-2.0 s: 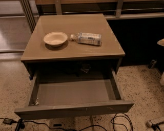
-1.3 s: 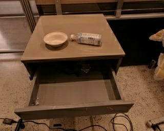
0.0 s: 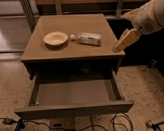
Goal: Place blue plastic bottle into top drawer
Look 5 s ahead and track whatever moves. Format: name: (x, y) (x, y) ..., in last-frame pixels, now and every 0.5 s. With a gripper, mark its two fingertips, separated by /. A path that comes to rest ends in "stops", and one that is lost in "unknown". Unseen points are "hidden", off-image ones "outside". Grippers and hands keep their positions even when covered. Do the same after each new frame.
robot gripper: (124, 16)/(114, 51) (121, 14)/(111, 49) (114, 13)/(105, 45) (107, 13)/(99, 41) (102, 14)/(98, 39) (103, 16)/(98, 40) (104, 18)/(98, 40) (104, 20)/(95, 41) (101, 22)/(94, 42) (99, 24)/(92, 44) (98, 26)/(91, 46)

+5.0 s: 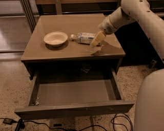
clear plastic bottle with blue label: (87, 39) (87, 39) (87, 39) (87, 39) (87, 39) (86, 39) (87, 36) (90, 33) (94, 37) (97, 43) (98, 47)
robot gripper: (98, 26)/(91, 46) (98, 29)/(91, 48) (95, 33)/(91, 47) (93, 36)/(91, 45) (93, 36)/(91, 45) (93, 36)/(91, 44) (94, 33)/(92, 42) (99, 30)/(96, 41) (104, 34)/(101, 46) (107, 39)/(104, 52) (107, 43)/(105, 56)

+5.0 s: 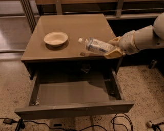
clear plastic bottle with blue label: (98, 47) (95, 53) (89, 67) (86, 77) (84, 80) (82, 81) (80, 83) (80, 83) (80, 83) (81, 84) (81, 85)
robot gripper: (107, 43)/(105, 56) (104, 49)/(102, 62) (98, 62)/(97, 76) (94, 71)/(94, 85) (91, 73)/(92, 87) (89, 74)/(90, 88) (87, 76)/(88, 89) (86, 76)/(87, 89) (86, 77)/(87, 89) (87, 78)/(88, 90) (87, 79)/(88, 90)

